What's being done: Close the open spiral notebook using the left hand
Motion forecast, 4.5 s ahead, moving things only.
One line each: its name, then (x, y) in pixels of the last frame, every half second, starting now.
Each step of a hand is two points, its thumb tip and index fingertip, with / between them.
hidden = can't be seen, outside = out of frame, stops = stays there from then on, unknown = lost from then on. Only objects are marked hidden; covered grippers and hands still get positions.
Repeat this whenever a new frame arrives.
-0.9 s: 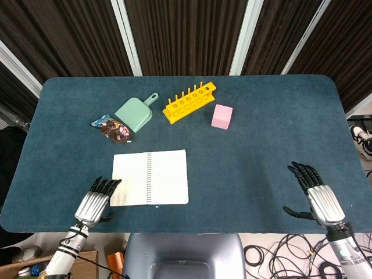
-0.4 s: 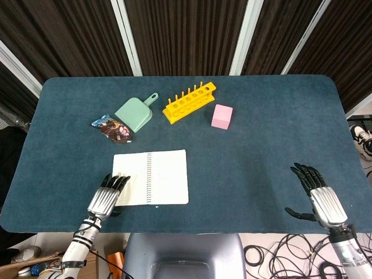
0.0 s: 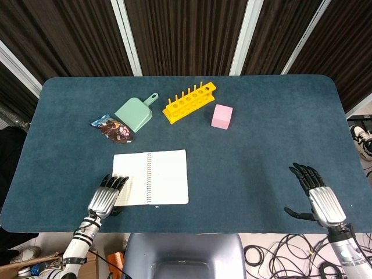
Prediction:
spiral notebook: (150, 178) (152, 176) (153, 175) (155, 172) (162, 172) (177, 176) stops
left robot hand: (122, 210)/(129, 177) (124, 204)/(130, 178) (124, 196)/(132, 176) (129, 189)/(136, 174) (141, 186)/(147, 178) (169, 189)/(176, 181) (178, 185)/(198, 163) (131, 179)/(138, 158) (152, 187)/(162, 169) (164, 192)/(176, 176)

